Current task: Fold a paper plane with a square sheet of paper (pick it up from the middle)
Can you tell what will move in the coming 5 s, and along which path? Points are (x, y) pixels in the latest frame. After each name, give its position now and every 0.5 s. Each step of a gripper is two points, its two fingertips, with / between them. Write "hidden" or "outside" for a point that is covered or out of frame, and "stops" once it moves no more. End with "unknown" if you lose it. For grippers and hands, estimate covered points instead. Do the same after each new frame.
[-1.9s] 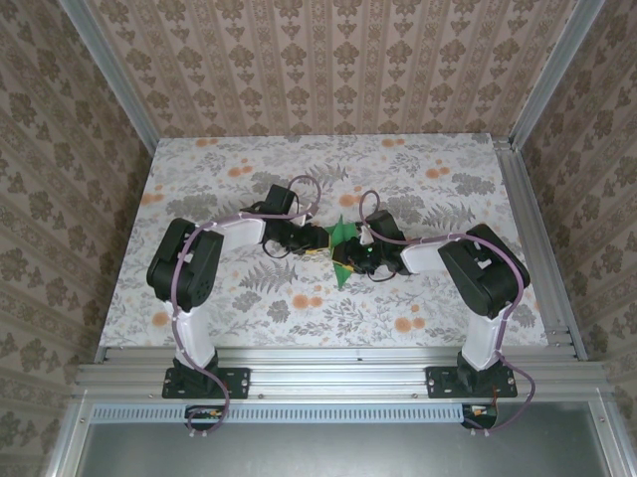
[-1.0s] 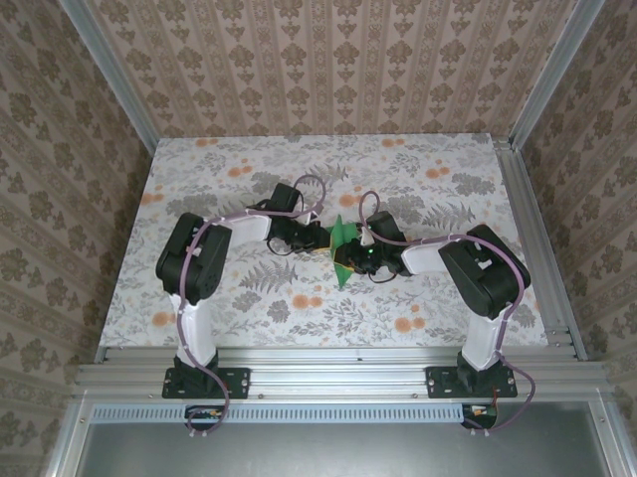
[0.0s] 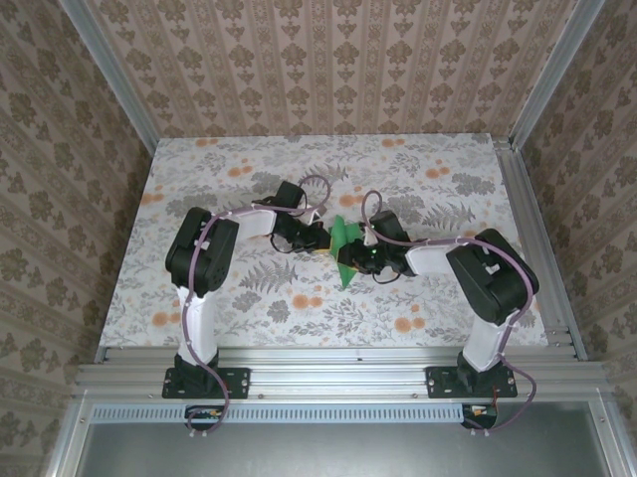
robot's left gripper: (329, 249)/(331, 249) (330, 247)/(331, 247) (331, 246)/(332, 245) (332, 245)/(333, 244) (333, 247)/(333, 247) (333, 244)/(335, 243) (326, 241)/(336, 239) (328, 255)/(341, 255) (339, 261)/(348, 261) (340, 264)/(345, 265) (339, 262)/(341, 263)
robot's right gripper: (337, 260)/(344, 263) (345, 250)/(353, 253) stops

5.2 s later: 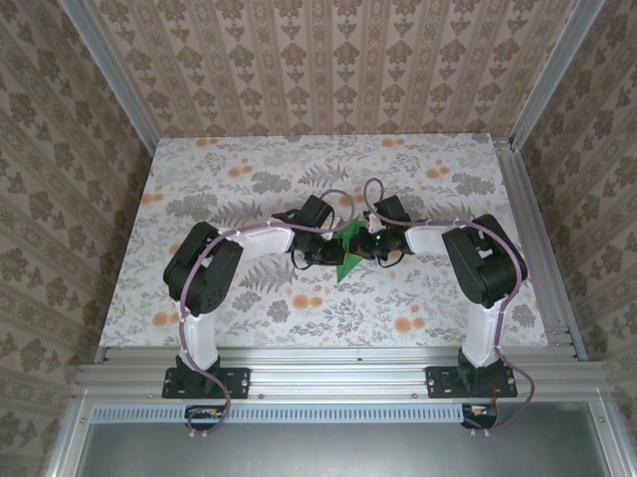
robot's right gripper: (348, 252)/(349, 252) (348, 251)/(349, 252) (348, 251)/(350, 252) (348, 246)/(351, 247) (343, 236)/(347, 238) (343, 241)/(346, 242) stops

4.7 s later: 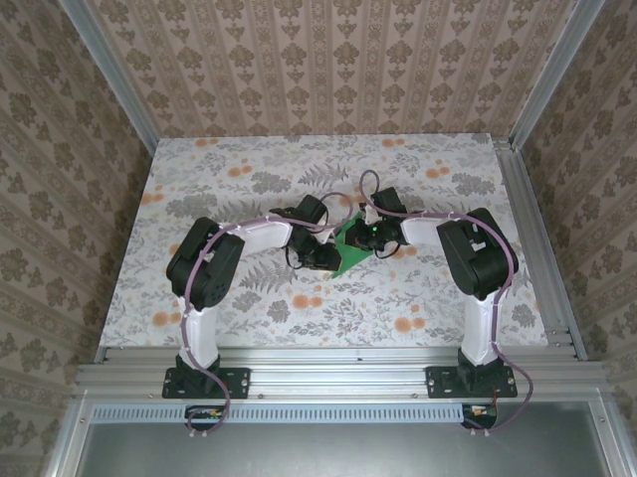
robot's left gripper: (331, 270)/(336, 270) (333, 253)/(341, 254) (339, 262)/(343, 262) (336, 267)/(340, 267) (336, 269)/(339, 269) (335, 270)/(338, 270) (335, 270)/(338, 270) (336, 270)/(338, 271) (336, 273)/(338, 273) (334, 277)/(336, 278) (326, 290)/(329, 291)
robot's right gripper: (345, 242)/(348, 244) (346, 243)/(348, 243) (346, 243)/(348, 243) (346, 243)/(348, 243) (346, 243)/(348, 243) (348, 241)/(352, 243) (341, 254)/(342, 255) stops

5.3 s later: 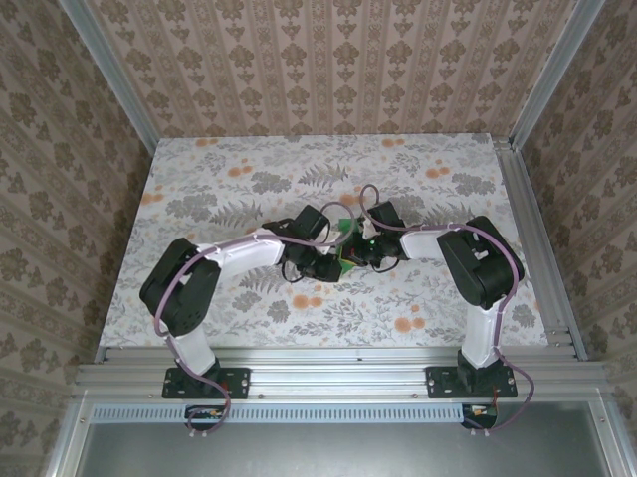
robot's left gripper: (334, 278)/(337, 279) (337, 272)/(340, 272) (335, 272)/(338, 273) (334, 272)/(337, 274) (334, 273)/(337, 274) (334, 273)/(336, 274) (334, 273)/(336, 274) (334, 273)/(336, 274) (334, 272)/(337, 274) (326, 266)/(333, 269) (323, 251)/(331, 253)
robot's right gripper: (342, 258)/(342, 259) (343, 256)/(344, 257) (344, 255)/(344, 256) (347, 251)/(348, 252) (351, 239)/(352, 240) (351, 235)/(352, 236) (356, 221)/(357, 221) (365, 210)/(366, 211) (377, 206)/(378, 207) (362, 226)/(369, 232) (347, 236)/(356, 243)

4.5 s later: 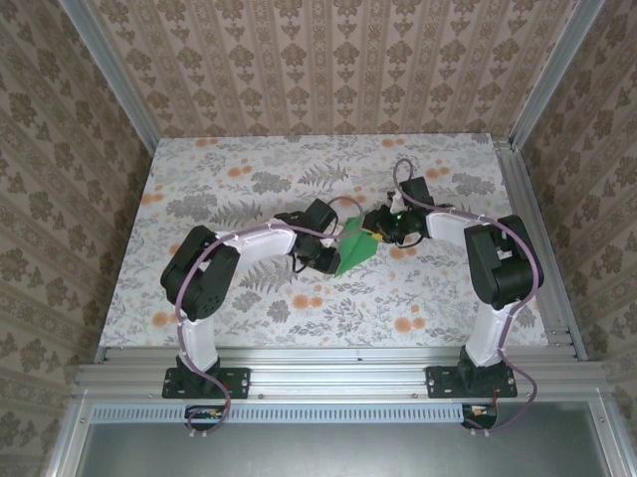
green folded paper plane: (354, 244) (354, 244) (354, 243) (351, 241) (349, 241) (346, 237) (343, 232) (343, 229) (342, 225) (342, 226) (344, 217)
robot's left gripper: (325, 265)/(333, 268) (323, 251)/(332, 253) (332, 250)/(339, 251) (331, 252)/(335, 253) (333, 250)/(334, 250) (333, 248)/(333, 248) (335, 239)/(335, 239) (332, 237)/(332, 237) (331, 236)/(332, 236) (328, 237)/(331, 236) (313, 229)/(324, 223)
robot's right gripper: (362, 227)/(368, 232) (347, 236)/(356, 243) (348, 242)/(358, 249) (343, 239)/(350, 246) (342, 240)/(350, 247) (340, 238)/(349, 246) (337, 227)/(343, 238) (336, 221)/(340, 231) (337, 224)/(340, 230) (339, 226)/(339, 228) (344, 219)/(344, 220)

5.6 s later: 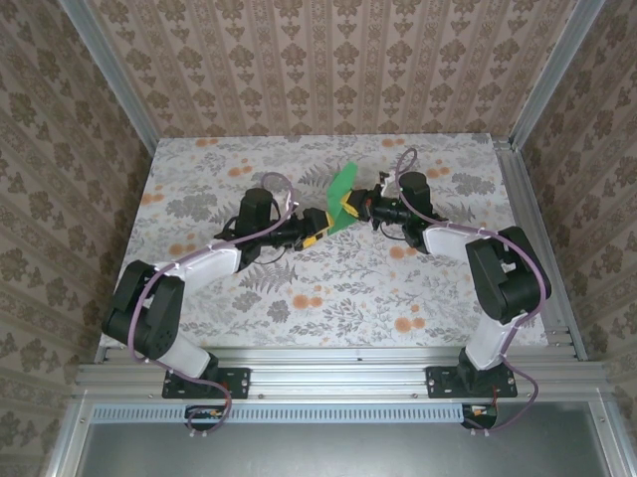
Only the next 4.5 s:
green folded paper plane: (342, 201) (342, 198) (342, 200) (335, 201) (298, 195) (292, 215) (318, 242) stops
robot's left gripper: (321, 234)/(332, 223) (329, 224)/(335, 217) (334, 220)/(335, 218) (331, 224)/(332, 224) (269, 218)/(269, 218) (278, 238)/(279, 239) (315, 263)/(322, 273) (309, 256)/(330, 266) (270, 249)/(289, 246) (266, 248)/(284, 241)
robot's right gripper: (341, 201)/(341, 202) (340, 196)/(340, 197) (341, 201)/(341, 202) (345, 203)/(347, 210) (370, 204)/(379, 214) (379, 211)/(391, 221) (387, 213)/(400, 223) (378, 221)/(388, 230) (326, 250)/(330, 252) (315, 252)/(317, 253)

